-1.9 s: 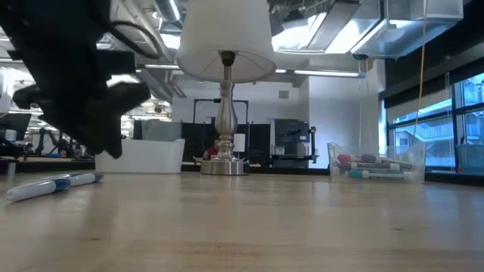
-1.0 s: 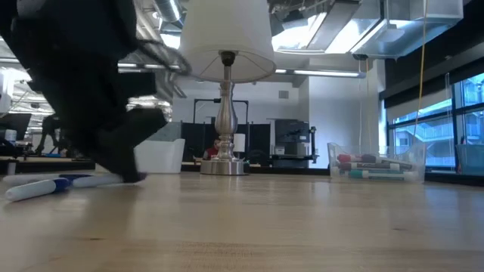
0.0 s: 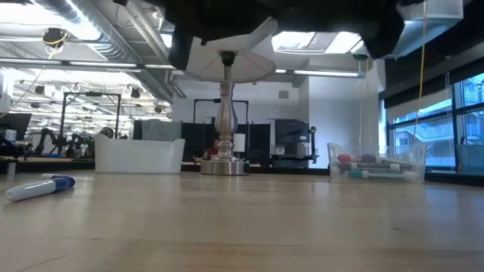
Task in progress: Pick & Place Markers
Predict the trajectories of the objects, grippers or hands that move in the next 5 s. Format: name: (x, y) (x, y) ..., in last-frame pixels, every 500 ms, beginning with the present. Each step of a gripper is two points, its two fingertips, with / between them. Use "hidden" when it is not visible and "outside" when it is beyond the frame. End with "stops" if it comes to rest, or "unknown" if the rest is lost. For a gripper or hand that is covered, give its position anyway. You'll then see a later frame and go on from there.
white marker with black cap: (250, 40) (268, 39) (285, 52) hidden hidden hidden hidden hidden hidden hidden hidden
white marker with blue cap: (58, 179) (58, 179) (58, 179) (58, 179) (58, 179) (58, 179) (59, 179) (61, 179) (125, 139) (203, 89) (281, 39)
robot's left gripper: (282, 21)/(287, 13) (282, 12)/(287, 4) (279, 19)/(288, 4) (266, 49)/(278, 28) (229, 88)/(239, 78) (132, 123)/(126, 119) (68, 137)/(44, 146) (55, 185)/(36, 193) (60, 184)/(57, 185) (238, 60)/(239, 57) (281, 52)/(283, 47)
robot's right gripper: (279, 1)/(285, 22) (249, 13)/(255, 32) (262, 52)/(263, 56) (447, 50)/(437, 55) outside outside outside outside outside outside outside/(307, 14)

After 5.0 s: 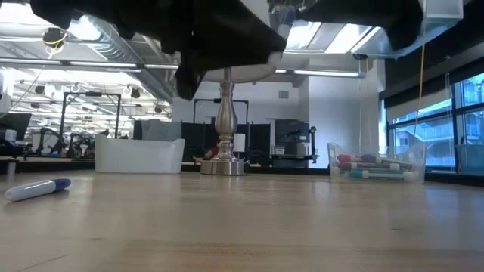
white marker with blue cap: (38, 189) (38, 189) (38, 189) (38, 189) (38, 189) (38, 189) (41, 188) (53, 187) (128, 142) (253, 62) (286, 28)
robot's left gripper: (281, 52)/(283, 47) (289, 23)/(290, 15) (262, 81)/(268, 52) (184, 157)/(188, 133) (167, 156)/(169, 142) (19, 155)/(20, 153) (82, 151)/(60, 156) (64, 199)/(27, 208) (106, 182)/(103, 184) (271, 40)/(275, 35) (285, 40)/(289, 36)
robot's right gripper: outside/(307, 14) outside/(281, 8) outside outside outside outside outside outside outside outside/(304, 28) (278, 2)/(289, 33)

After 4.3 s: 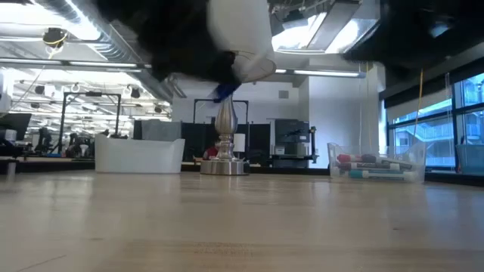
white marker with blue cap: (240, 76) (273, 42) (291, 28) (319, 23) hidden hidden hidden hidden hidden hidden hidden
robot's left gripper: (231, 93)/(233, 91) (278, 43)/(281, 39) (292, 35)/(297, 30) (282, 60)/(291, 52) (284, 73)/(294, 65) (280, 80)/(289, 74) (273, 91)/(281, 87) (273, 91)/(281, 87) (270, 94)/(278, 91) (307, 73)/(312, 68) (283, 57)/(284, 56)
robot's right gripper: outside/(356, 55) outside/(294, 26) (280, 10)/(284, 23) outside/(322, 2) outside outside outside outside outside (422, 61)/(407, 62) (284, 70)/(284, 70)

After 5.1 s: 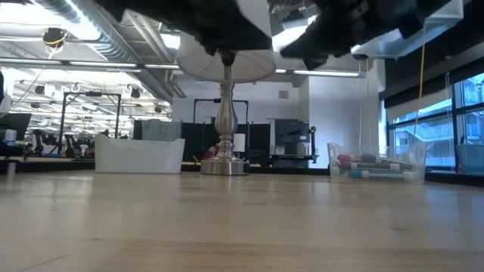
robot's left gripper: (273, 46)/(274, 46) (209, 26)/(209, 26) (171, 42)/(171, 42) (152, 49)/(152, 48) (145, 48)/(145, 48) (143, 52)/(143, 52) (142, 56)/(142, 55) (144, 72)/(144, 72) (141, 85)/(140, 85) (139, 68)/(138, 68) (128, 63)/(127, 63)
robot's right gripper: (282, 54)/(281, 55) (322, 18)/(322, 18) (361, 7)/(361, 7) (370, 24)/(369, 24) (384, 17)/(384, 17) (393, 28)/(392, 29) (393, 44)/(392, 44) (382, 64)/(381, 64) (382, 69)/(381, 69) (378, 76)/(376, 76) (378, 81)/(376, 81)

